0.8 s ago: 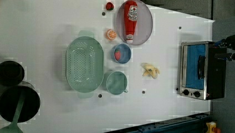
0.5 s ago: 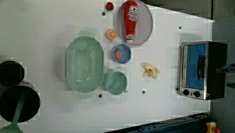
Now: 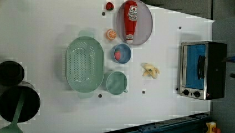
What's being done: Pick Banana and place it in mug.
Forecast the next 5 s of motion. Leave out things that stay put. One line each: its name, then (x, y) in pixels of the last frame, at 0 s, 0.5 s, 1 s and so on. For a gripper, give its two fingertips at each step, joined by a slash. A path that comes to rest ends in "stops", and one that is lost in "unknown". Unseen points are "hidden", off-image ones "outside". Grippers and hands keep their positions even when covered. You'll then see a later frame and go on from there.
peeled toy banana: (151, 71) (151, 71) (151, 71) (151, 71) (156, 71) (164, 70) (173, 70) (195, 69) (187, 68) (156, 71) (131, 74)
robot gripper: (222, 60)/(225, 59) (180, 73)/(185, 70) (158, 73)/(163, 72) (149, 74)/(155, 73) (152, 76)/(157, 74) (161, 75)/(165, 74) (170, 74)/(173, 73) (191, 75)/(194, 73) (182, 75)/(185, 74) (153, 77)/(156, 77) (129, 80)/(132, 79)

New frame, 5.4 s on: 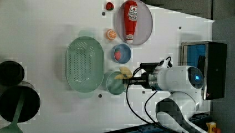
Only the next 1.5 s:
peeled toy banana: (124, 76) (119, 81) (116, 85) (116, 85)
robot gripper: (123, 82)/(126, 80) (121, 81)/(125, 80) (142, 74)/(147, 74) (166, 66)/(173, 68)

